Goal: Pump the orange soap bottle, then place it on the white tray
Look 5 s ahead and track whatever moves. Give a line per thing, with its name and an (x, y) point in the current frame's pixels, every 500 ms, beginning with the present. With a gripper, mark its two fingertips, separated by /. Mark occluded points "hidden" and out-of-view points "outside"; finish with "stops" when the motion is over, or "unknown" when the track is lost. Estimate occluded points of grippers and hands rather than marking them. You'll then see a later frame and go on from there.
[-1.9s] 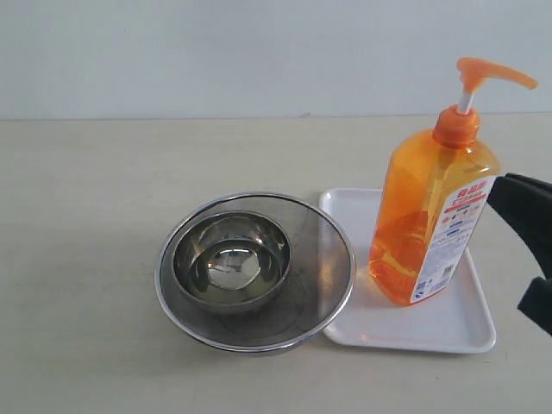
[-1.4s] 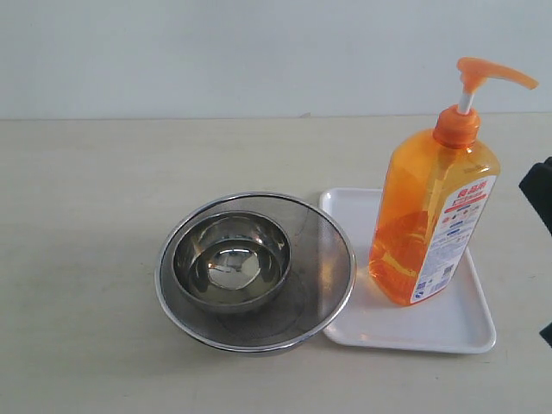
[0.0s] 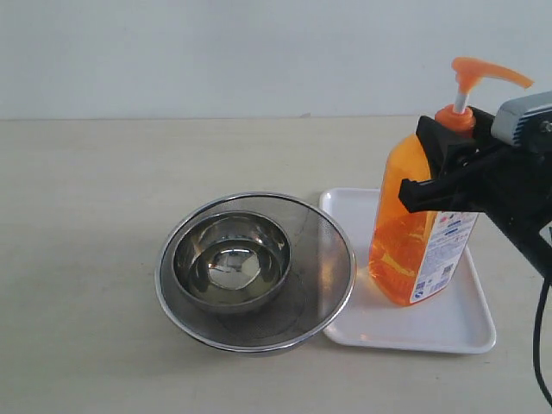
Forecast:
orange pump soap bottle: (432, 202) (425, 200) (425, 192) (438, 186) (436, 189) (425, 180) (424, 184) (423, 188) stops
robot's right gripper: (424, 127)/(461, 120) (420, 125)/(456, 115) (396, 121)/(431, 108) (444, 77)/(470, 59) (426, 108)/(440, 90) (419, 121)/(431, 104) (419, 125)/(431, 107) (417, 106)/(434, 85) (416, 113)/(432, 96) (411, 114)/(436, 94) (412, 119)/(433, 108)

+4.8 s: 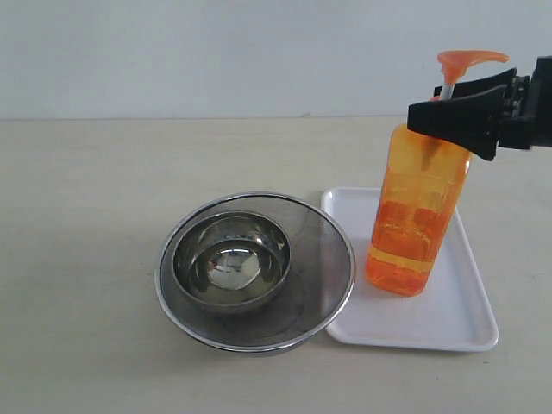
robot's right gripper: (411, 116)/(433, 102) (446, 107)/(468, 101) (445, 144)/(470, 139) (444, 195)/(477, 175) (490, 179)/(525, 178) (490, 187)/(520, 198) (525, 266)/outside (496, 258)/(529, 275) (541, 199)/outside (526, 211)/outside outside

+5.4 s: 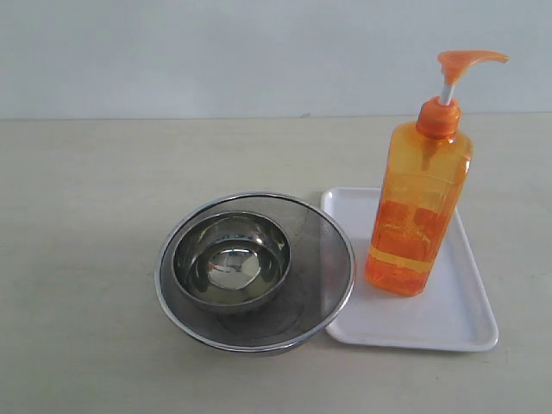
robot's right gripper: outside (476, 253)/(523, 253) (443, 251)/(492, 229) (436, 235)/(487, 203) (422, 194)/(503, 155) (418, 201)/(485, 175) (417, 185)/(465, 171) (388, 175)/(484, 160) (364, 195)/(458, 186) (364, 179)/(456, 178) (386, 177)/(448, 178)

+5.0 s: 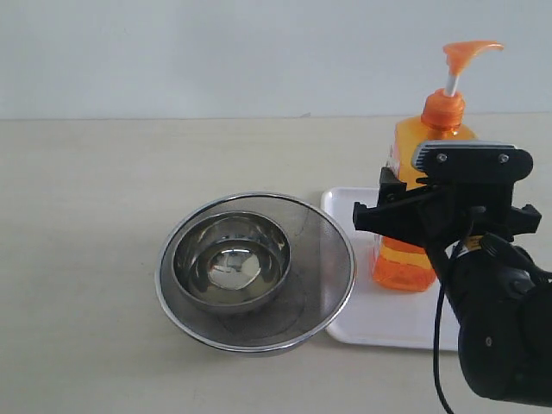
orange pump soap bottle: (425, 186) (427, 168) (421, 164) (410, 187) (408, 170) (405, 172) (401, 178) (400, 184) stops
robot's right gripper: (386, 177)/(448, 178) (389, 169)/(451, 165) (384, 143)/(449, 132) (377, 180)/(438, 170) (378, 154)/(438, 147) (374, 153)/(432, 145) (369, 168)/(425, 161) (355, 166)/(438, 154) (369, 126)/(465, 117) (393, 125)/(481, 120) (429, 162)/(432, 162)

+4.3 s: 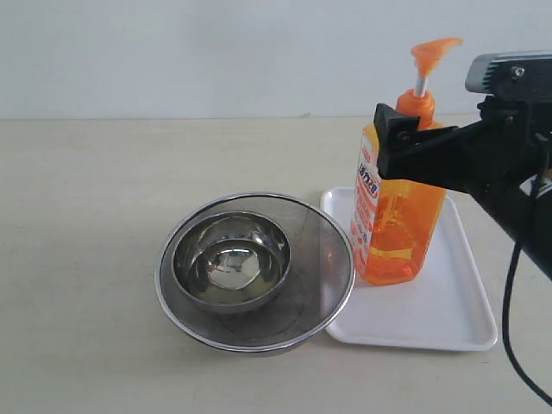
robot's right gripper: (384, 113)/(485, 107) (427, 152)/(432, 152) (485, 231)/(487, 231) (505, 281)/(507, 281) outside outside outside outside stops

